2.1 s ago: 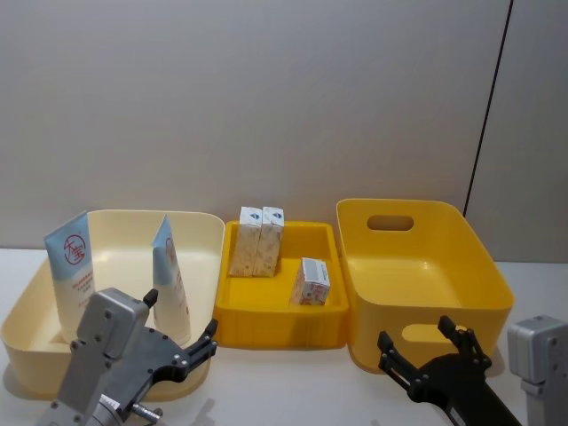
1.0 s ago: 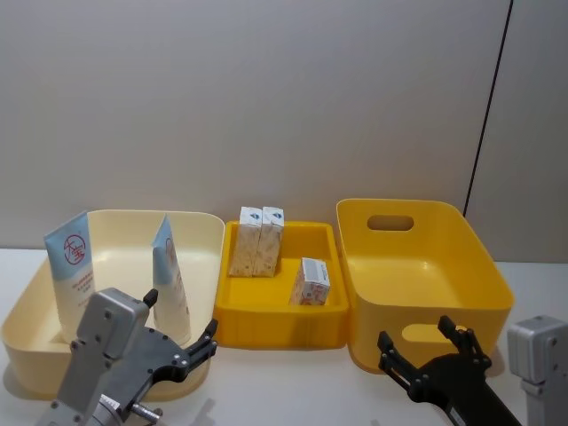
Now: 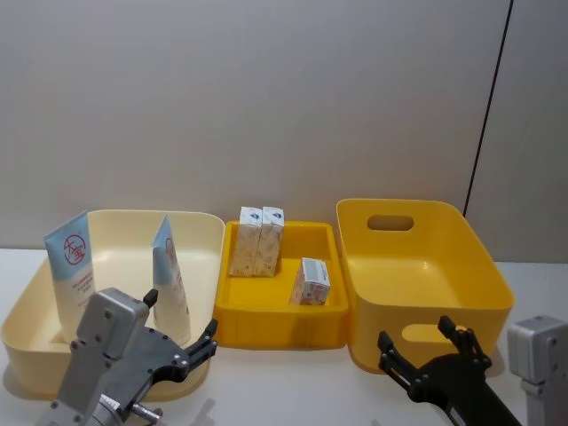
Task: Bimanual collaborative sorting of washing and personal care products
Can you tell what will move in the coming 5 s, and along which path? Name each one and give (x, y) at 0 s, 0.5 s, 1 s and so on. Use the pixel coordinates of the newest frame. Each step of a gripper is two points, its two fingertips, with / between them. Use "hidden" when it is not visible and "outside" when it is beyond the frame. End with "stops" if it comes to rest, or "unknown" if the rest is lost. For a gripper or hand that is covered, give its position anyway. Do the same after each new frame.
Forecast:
robot's right gripper: (382, 335)/(441, 318) (375, 306)/(433, 289) (356, 270)/(411, 254) (317, 278)/(371, 267) (310, 295)/(367, 291) (317, 318)/(375, 319) (301, 315)/(360, 317) (292, 308)/(349, 310) (286, 302)/(343, 303) (284, 289)/(340, 288) (278, 288)/(333, 285)

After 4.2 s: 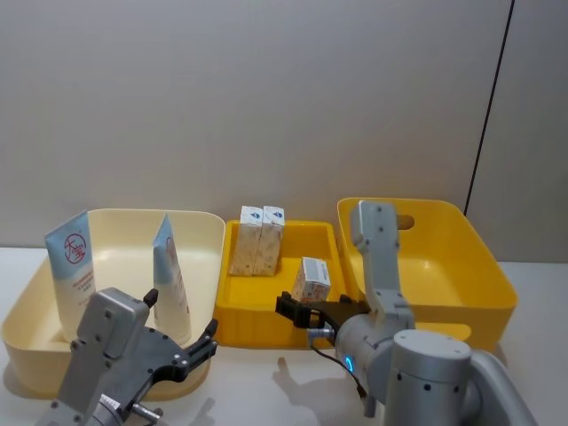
red-patterned tissue pack: (310, 287) (308, 287) (305, 287) (303, 288) (300, 288) (300, 286) (305, 264) (343, 229) (388, 191) (434, 153) (413, 237)
robot's right gripper: (286, 296)/(342, 297) (283, 288)/(338, 285) (276, 286)/(330, 284) (280, 285)/(319, 283) (287, 284)/(311, 283) (287, 283)/(311, 283) (294, 256)/(319, 255) (308, 199)/(334, 198) (372, 128)/(400, 128) (426, 139)/(454, 139) (430, 193)/(459, 194)

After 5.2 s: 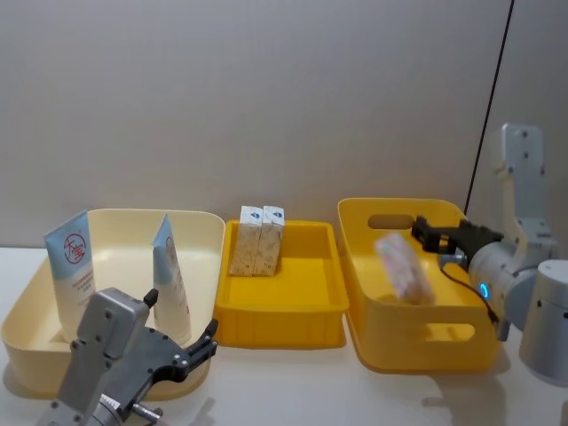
red-patterned tissue pack: (405, 271) (397, 278) (388, 285) (383, 289) stops
robot's left gripper: (154, 290)/(212, 321) (154, 289)/(211, 319) (159, 248)/(215, 282) (157, 234)/(213, 267) (146, 239)/(202, 265) (141, 232)/(198, 259) (142, 239)/(198, 264) (123, 245)/(178, 265) (121, 246)/(175, 265) (132, 244)/(183, 263) (137, 242)/(187, 260)
robot's right gripper: (422, 219)/(461, 220) (408, 256)/(464, 258) (407, 266)/(462, 268) (409, 255)/(465, 256) (414, 233)/(474, 232) (417, 214)/(482, 210) (412, 211)/(478, 206) (400, 213)/(466, 207) (393, 215)/(460, 209) (394, 218)/(460, 212) (393, 223)/(460, 218)

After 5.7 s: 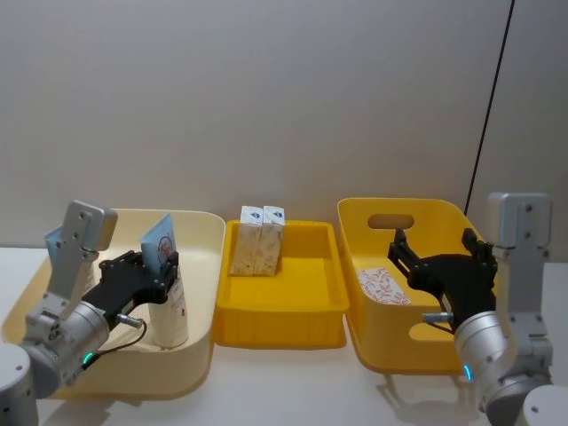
blue and white cleanser tube: (165, 286) (163, 285) (163, 285) (163, 285) (163, 285) (163, 285) (161, 281) (160, 258) (164, 212) (168, 168) (180, 148)
robot's left gripper: (153, 247)/(173, 254) (157, 249)/(168, 253) (157, 249)/(168, 253) (157, 249)/(168, 253) (157, 249)/(168, 253) (157, 249)/(168, 253) (157, 249)/(168, 253) (154, 224)/(165, 227) (157, 180)/(168, 184) (159, 131)/(171, 136) (167, 114)/(179, 120)
robot's right gripper: (399, 233)/(465, 230) (403, 237)/(468, 235) (404, 239)/(470, 237) (404, 239)/(470, 237) (404, 239)/(470, 238) (404, 239)/(470, 238) (404, 239)/(470, 238) (404, 239)/(470, 238) (404, 239)/(470, 237) (377, 225)/(443, 213) (329, 223)/(392, 199)

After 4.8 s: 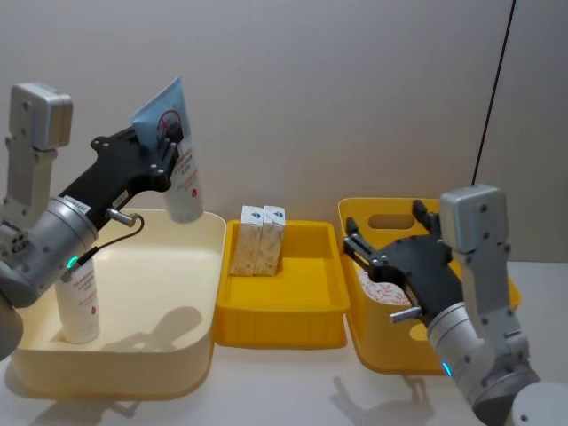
blue and white cleanser tube: (172, 151) (191, 144) (205, 142) (214, 144) (219, 146) (225, 148) (232, 150) (245, 152) (259, 154) (261, 157) (263, 159)
robot's left gripper: (162, 118)/(174, 124) (184, 110)/(196, 116) (205, 105)/(216, 113) (214, 107)/(225, 115) (211, 112)/(223, 120) (217, 116)/(228, 124) (230, 114)/(241, 122) (246, 115)/(256, 124) (261, 119)/(271, 128) (267, 121)/(277, 131) (269, 122)/(279, 132)
robot's right gripper: (350, 222)/(415, 203) (307, 228)/(368, 198) (291, 225)/(351, 196) (262, 234)/(319, 200) (240, 239)/(296, 202) (237, 224)/(295, 190) (231, 220)/(289, 188) (226, 213)/(284, 183) (217, 205)/(274, 176) (222, 195)/(261, 176) (223, 193)/(258, 176)

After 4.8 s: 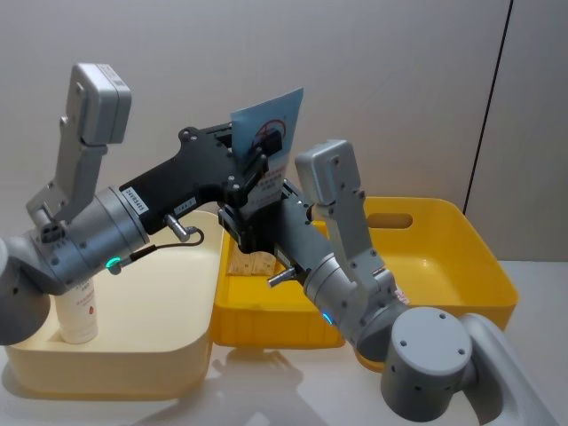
blue and white cleanser tube: (263, 159) (263, 160) (263, 160) (289, 154) (347, 150) (407, 151) (427, 159) (422, 168) (421, 203) (429, 257) (435, 300)
robot's left gripper: (268, 122)/(278, 132) (269, 122)/(279, 132) (265, 113)/(291, 139) (254, 104)/(301, 150) stops
robot's right gripper: (223, 193)/(259, 176) (223, 192)/(258, 175) (223, 192)/(258, 175) (238, 182)/(274, 165) (307, 169)/(343, 156) (372, 173)/(407, 162) (400, 189)/(433, 181) (402, 199)/(433, 189) (395, 201)/(439, 183) (398, 201)/(444, 181) (400, 200)/(446, 181)

